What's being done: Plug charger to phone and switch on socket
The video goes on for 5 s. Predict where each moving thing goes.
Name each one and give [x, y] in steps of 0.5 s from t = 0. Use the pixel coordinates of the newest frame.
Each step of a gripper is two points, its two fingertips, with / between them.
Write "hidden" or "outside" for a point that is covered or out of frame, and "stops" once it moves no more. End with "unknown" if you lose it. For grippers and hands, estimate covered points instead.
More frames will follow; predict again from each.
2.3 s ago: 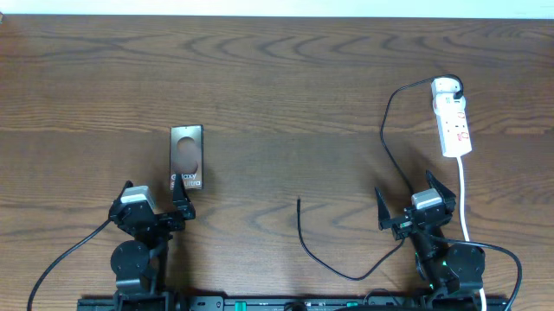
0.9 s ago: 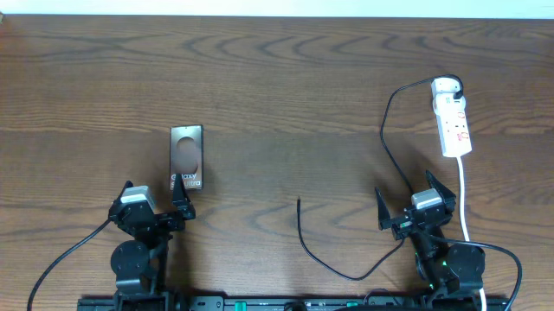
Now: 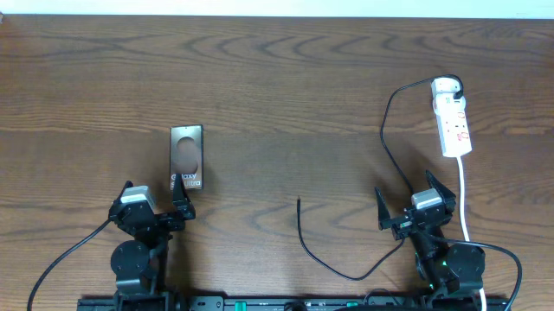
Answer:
robot's left gripper: [134, 183]/[179, 176] [134, 183]/[179, 176] [134, 183]/[179, 176] [130, 175]/[176, 169] [124, 125]/[173, 116] [165, 142]/[180, 138] [156, 140]/[195, 134] [161, 135]/[200, 131] [163, 141]/[202, 138] [165, 151]/[204, 148] [168, 150]/[206, 147]

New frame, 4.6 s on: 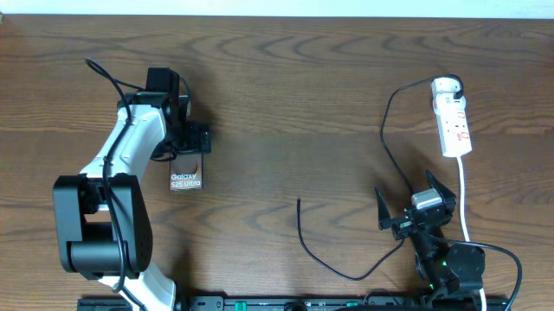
robot's left gripper: [166, 151]/[205, 148] [169, 151]/[207, 148] [170, 149]/[207, 146] [171, 153]/[208, 150] [171, 157]/[209, 154] [172, 160]/[209, 156] [170, 160]/[207, 157] [170, 161]/[207, 158] [170, 161]/[207, 158] [169, 161]/[207, 158] [173, 161]/[201, 159]

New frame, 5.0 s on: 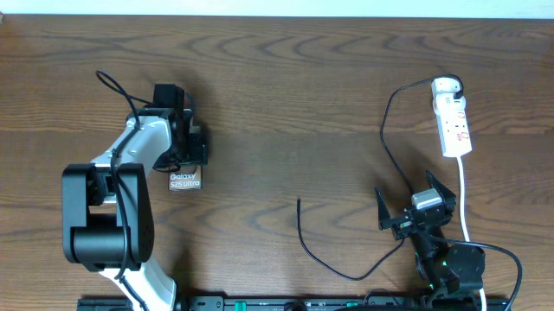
Galaxy smartphone: [185, 158] [185, 158] [186, 158] [187, 150] [191, 132] [220, 144] [231, 143] [225, 150] [206, 166] [201, 171] [198, 175]
robot's left gripper: [173, 161]/[201, 159] [173, 161]/[201, 159] [174, 160]/[201, 158] [180, 154]/[207, 151] [176, 134]/[202, 118] [220, 154]/[229, 123] [242, 158]/[242, 122] [239, 158]/[238, 123] [198, 188]/[200, 156] stops
robot's right gripper: [377, 188]/[423, 173] [377, 188]/[423, 173] [377, 188]/[423, 173] [377, 188]/[423, 173] [377, 188]/[423, 173] [377, 188]/[423, 173] [377, 188]/[423, 173] [377, 188]/[423, 173] [377, 188]/[423, 173] [379, 185]/[426, 170] [374, 164]/[408, 153]

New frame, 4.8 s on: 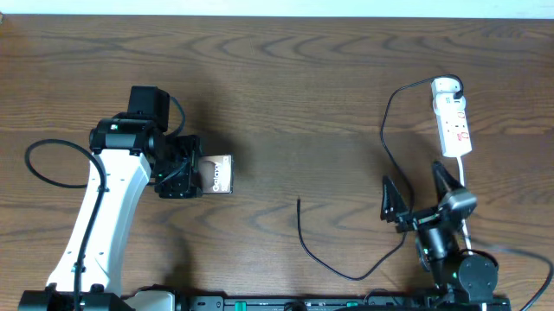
Galaxy smartphone: [198, 175] [198, 175] [198, 175] [206, 176] [216, 177] [225, 179] stops
robot's left gripper: [198, 190]/[201, 158] [198, 190]/[201, 158] [196, 190]/[198, 158] [205, 193]/[208, 161] [217, 191]/[219, 159] [227, 195]/[228, 163] stops
robot's right gripper: [386, 175]/[431, 163] [330, 140]/[343, 133] [254, 160]/[261, 162] [240, 163]/[249, 166] [232, 171]/[243, 174] [227, 174]/[239, 176] [228, 172]/[237, 175] [227, 174]/[235, 177] [229, 174]/[233, 176] stops

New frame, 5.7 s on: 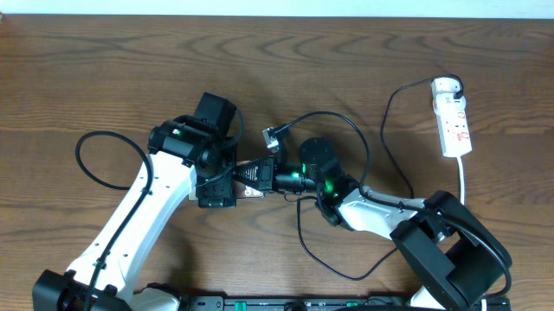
Galaxy smartphone: [227, 180] [231, 170] [239, 149] [246, 128] [248, 120] stops
robot's left gripper: [229, 200]/[230, 161] [231, 197]/[234, 156] [223, 189]/[232, 146] [213, 164]/[231, 125] [215, 143]/[231, 104] [216, 137]/[232, 98] [214, 134]/[231, 96] [224, 136]/[240, 100] [217, 131]/[230, 96] [229, 127]/[239, 97] [230, 122]/[237, 101]
robot's right gripper: [232, 174]/[232, 174] [237, 169]/[237, 169] [252, 152]/[252, 152] [256, 127]/[256, 127] [258, 118]/[258, 118] [258, 116]/[258, 117] [258, 115]/[258, 116] [259, 115]/[259, 116] [259, 115]/[259, 116] [258, 117]/[258, 118] [256, 119]/[256, 120]

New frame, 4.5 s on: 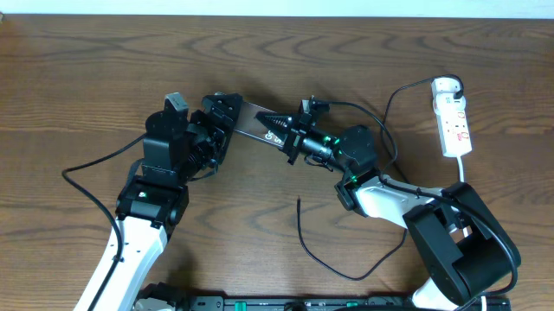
Galaxy smartphone: [248, 121] [247, 123] [247, 123] [246, 123] [246, 124] [245, 124] [246, 124] [246, 124] [237, 123] [203, 111] [196, 119]
robot's left gripper: [229, 127]/[239, 97] [230, 122]/[237, 101] [230, 118]/[235, 101] [232, 119]/[238, 99] [234, 116]/[236, 108] [233, 115]/[236, 108] [233, 111]/[234, 110] [233, 111]/[233, 110] [229, 113]/[230, 112] [170, 95]/[170, 94] [180, 107]/[179, 106]
robot's right gripper: [258, 117]/[258, 118] [256, 119]/[256, 120] [256, 120]/[256, 120] [256, 120]/[256, 121] [256, 121]/[256, 121] [255, 122]/[255, 122] [256, 121]/[255, 122] [255, 121]/[255, 123] [260, 104]/[250, 136] [264, 103]/[257, 129] [247, 132]/[268, 150]

